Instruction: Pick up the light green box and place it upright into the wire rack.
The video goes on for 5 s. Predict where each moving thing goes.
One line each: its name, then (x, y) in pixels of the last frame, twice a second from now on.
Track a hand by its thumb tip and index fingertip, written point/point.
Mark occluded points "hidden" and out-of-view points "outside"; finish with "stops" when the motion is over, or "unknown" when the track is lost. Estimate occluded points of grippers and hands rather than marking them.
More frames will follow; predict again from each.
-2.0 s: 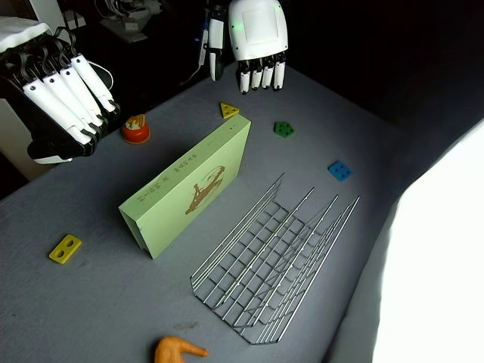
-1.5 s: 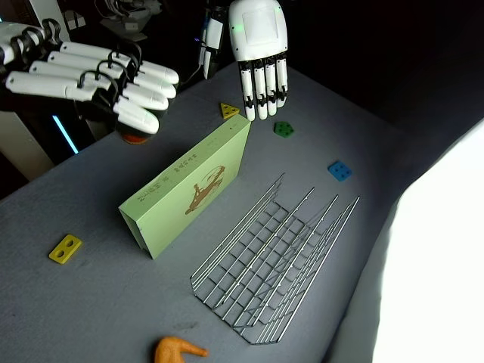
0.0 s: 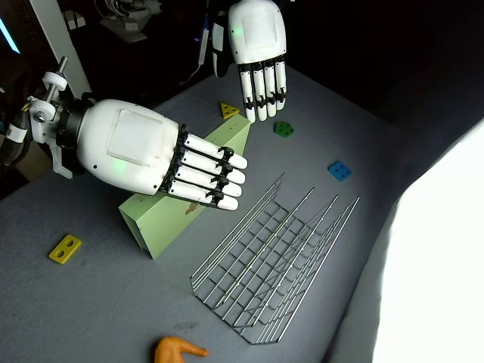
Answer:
light green box: (187, 184) (187, 184) (187, 184) (175, 181) (174, 167) (186, 171) (205, 179) (225, 181) (244, 183) (252, 188) (248, 196)
left white robot hand: (161, 157)/(247, 164) (165, 165)/(249, 174) (168, 166)/(244, 172) (170, 166)/(214, 171) (172, 153)/(215, 158) (183, 151)/(236, 154) (203, 155)/(263, 158) (222, 159)/(281, 163) (240, 164)/(296, 167) (248, 170)/(303, 175) (245, 179)/(297, 183)

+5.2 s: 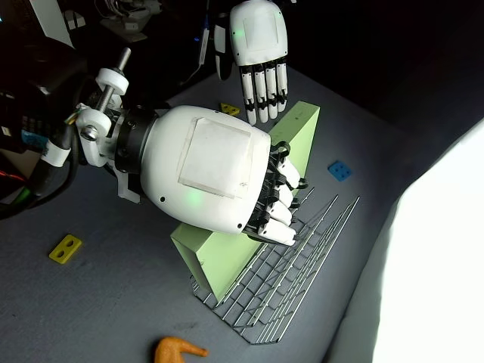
light green box: (246, 199) (243, 204) (241, 207) (240, 205) (238, 203) (237, 211) (245, 223) (254, 225) stops
left white robot hand: (244, 182)/(294, 187) (241, 188)/(290, 192) (239, 190)/(287, 194) (237, 188)/(286, 191) (236, 186)/(285, 189) (234, 194)/(284, 199) (234, 205)/(295, 219) (233, 208)/(315, 231) (226, 196)/(325, 229) (190, 160)/(273, 232) (121, 194)/(124, 293)
right white robot hand: (222, 79)/(253, 124) (221, 80)/(250, 125) (221, 81)/(250, 126) (223, 81)/(250, 126) (225, 81)/(250, 126) (226, 80)/(252, 125) (225, 81)/(251, 125) (225, 82)/(251, 125) (225, 82)/(251, 125) (223, 82)/(250, 123) (217, 85)/(247, 114)

